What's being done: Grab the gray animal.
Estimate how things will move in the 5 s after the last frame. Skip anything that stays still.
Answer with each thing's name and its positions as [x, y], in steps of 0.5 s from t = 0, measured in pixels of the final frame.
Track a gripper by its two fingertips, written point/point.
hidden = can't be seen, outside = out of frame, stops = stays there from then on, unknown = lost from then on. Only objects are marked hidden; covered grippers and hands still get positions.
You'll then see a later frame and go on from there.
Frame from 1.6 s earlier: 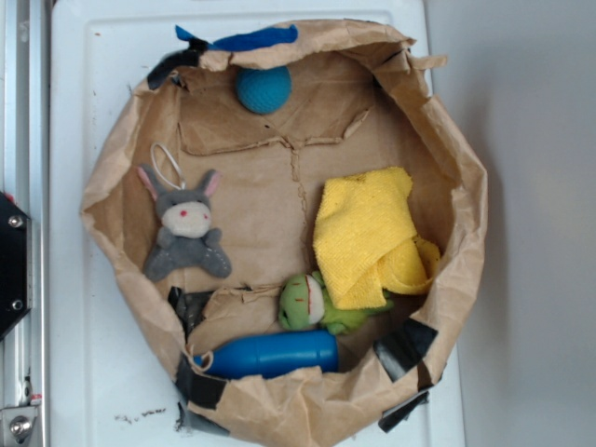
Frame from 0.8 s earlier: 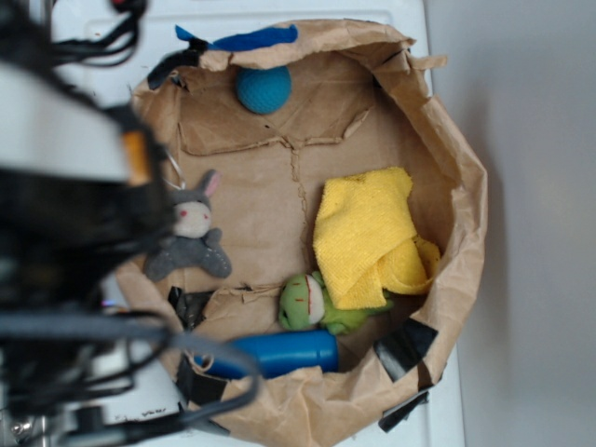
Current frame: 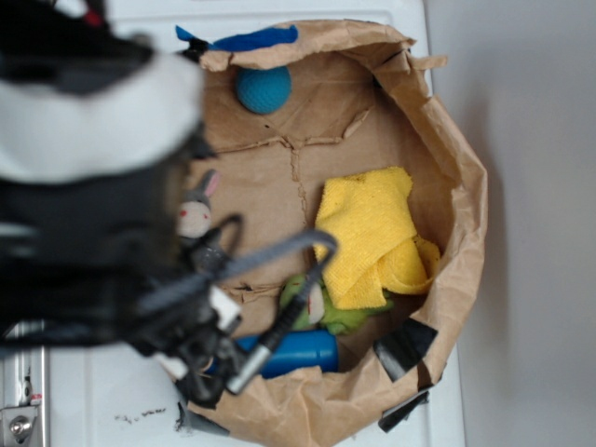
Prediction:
robot's right gripper: [82, 209]/[197, 306] [22, 207]/[168, 264] [22, 208]/[168, 265] [158, 208]/[288, 246] [225, 180]/[339, 198] [204, 199]/[304, 208] [192, 198]/[291, 207] [192, 199]/[291, 207] [219, 227]/[310, 228] [203, 228]/[292, 232] [165, 226]/[256, 232]

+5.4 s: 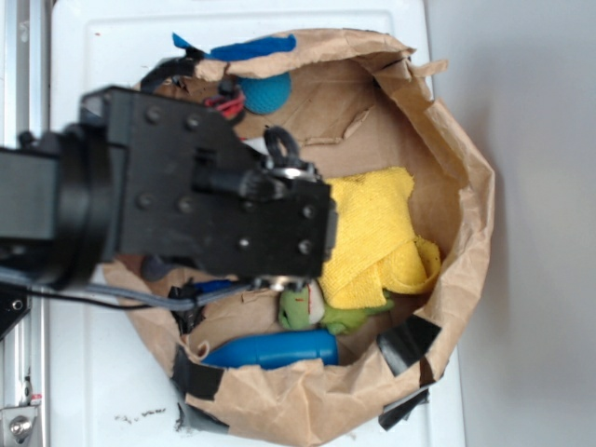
gray plush donkey: [186, 229] [186, 229] [186, 229] [188, 229] [192, 228] [195, 228] [197, 228] [235, 231] [256, 223] [249, 199] [249, 213]
robot's right gripper: [152, 224]/[243, 233] [139, 215]/[232, 225] [157, 224]/[242, 237] [167, 224]/[248, 237] [173, 225]/[244, 236] [184, 229]/[236, 237] [186, 229]/[237, 237] [234, 232]/[289, 244] [248, 208]/[303, 239] [253, 184]/[291, 234] [259, 187]/[297, 247]

